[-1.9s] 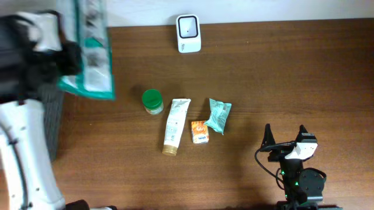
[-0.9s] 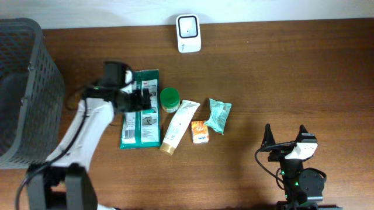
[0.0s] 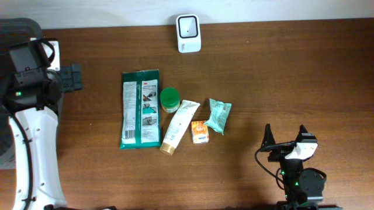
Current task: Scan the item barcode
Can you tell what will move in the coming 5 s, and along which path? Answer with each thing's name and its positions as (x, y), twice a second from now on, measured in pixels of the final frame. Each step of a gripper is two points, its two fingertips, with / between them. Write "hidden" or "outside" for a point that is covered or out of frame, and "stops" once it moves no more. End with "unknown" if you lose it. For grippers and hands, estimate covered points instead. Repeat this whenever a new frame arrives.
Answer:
robot's left gripper: (39, 75)/(75, 72) (63, 63)/(98, 65) (78, 65)/(112, 69) stops
robot's right gripper: (268, 125)/(298, 126) (268, 125)/(298, 126) (268, 125)/(298, 126) (268, 125)/(298, 126) (262, 125)/(292, 120) (256, 102)/(284, 94) (255, 103)/(284, 94) (248, 95)/(266, 96) (205, 109)/(216, 112) (222, 113)/(235, 115) (232, 117)/(240, 123)

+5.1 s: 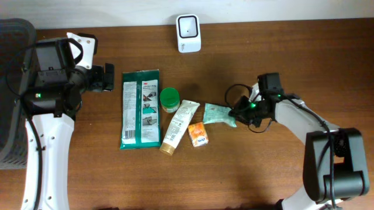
light teal pouch: (220, 115) (234, 108) (225, 115) (220, 109) (229, 65) (201, 7) (229, 14) (304, 79) (299, 98) hidden (304, 101)
robot's right gripper: (231, 114)/(234, 117) (246, 104)/(246, 104) (230, 116)/(239, 121) (234, 97)/(234, 97) (239, 47)/(239, 47) (192, 14)/(192, 14) (197, 6)/(197, 6) (322, 74)/(322, 74) (313, 99)/(313, 99) (221, 101)/(240, 100) (202, 140)/(202, 139)

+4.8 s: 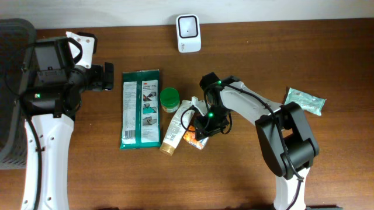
white tube with gold cap: (179, 127) (179, 127) (179, 127) (179, 127) (179, 127) (179, 127) (179, 127) (179, 127) (179, 127) (179, 129) (203, 128)
small orange pack: (196, 137) (214, 112) (232, 87) (227, 52) (220, 26) hidden hidden (297, 83) hidden (310, 88) (310, 88)
robot's right gripper: (198, 139)/(206, 136) (224, 122)/(224, 122) (235, 93)/(235, 93) (222, 105)/(222, 105) (215, 15)/(215, 15) (192, 20)/(192, 20) (281, 48)/(281, 48) (303, 92)/(307, 95) (242, 92)/(261, 98) (184, 107)/(198, 108) (220, 101)/(220, 101)

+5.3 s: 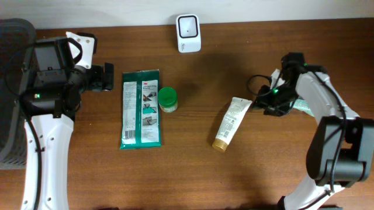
white tube with gold cap: (231, 124) (229, 124) (222, 108) (214, 117) (201, 122) (198, 118) (220, 116) (230, 115) (234, 104) (233, 74) (212, 22)
robot's right gripper: (252, 106)/(262, 110) (232, 147)/(243, 147) (216, 96)/(226, 97) (230, 112)/(240, 113) (208, 115)/(215, 115) (201, 124)/(204, 124) (227, 107)/(232, 106) (229, 121)/(241, 123) (236, 111)/(236, 111) (236, 94)/(236, 94) (209, 29)/(209, 29)

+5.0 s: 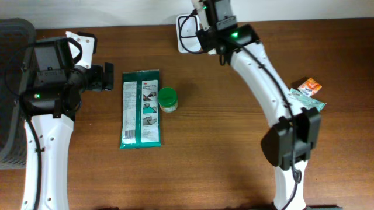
green-lidded jar: (168, 100) (168, 100) (168, 100) (168, 100) (168, 100) (168, 100) (180, 106) (188, 106) (190, 107) stops
white tube with gold cap: (212, 22) (204, 23) (225, 38) (295, 88) (294, 95) stops
light teal pouch: (304, 103) (304, 103) (304, 103) (305, 104) (310, 106) stops
robot's right gripper: (209, 29)/(209, 29) (210, 29)/(210, 29) (220, 26)/(220, 26) (289, 88)/(289, 88) (230, 66)/(251, 65) (151, 94)/(172, 84) (169, 105)/(183, 96) (172, 87)/(196, 82) (179, 104)/(204, 107) (185, 110)/(199, 102) (188, 106)/(194, 92)

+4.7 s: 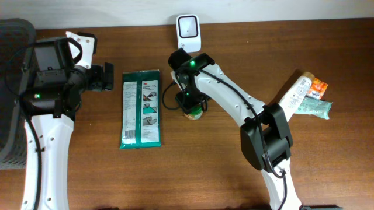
green-lidded jar: (193, 108) (191, 107) (193, 108) (195, 109) (189, 105) (183, 101) (213, 56) (190, 65) (185, 52) (189, 30) (192, 7)
robot's right gripper: (186, 110)/(199, 102) (192, 112)/(191, 96) (205, 118)/(192, 100) (176, 96)/(198, 84) (184, 110)/(207, 105) (187, 107)/(199, 103) (216, 47)/(218, 49) (189, 65)/(194, 61) (182, 43)/(189, 32) (191, 12)/outside (190, 16)/(193, 4)

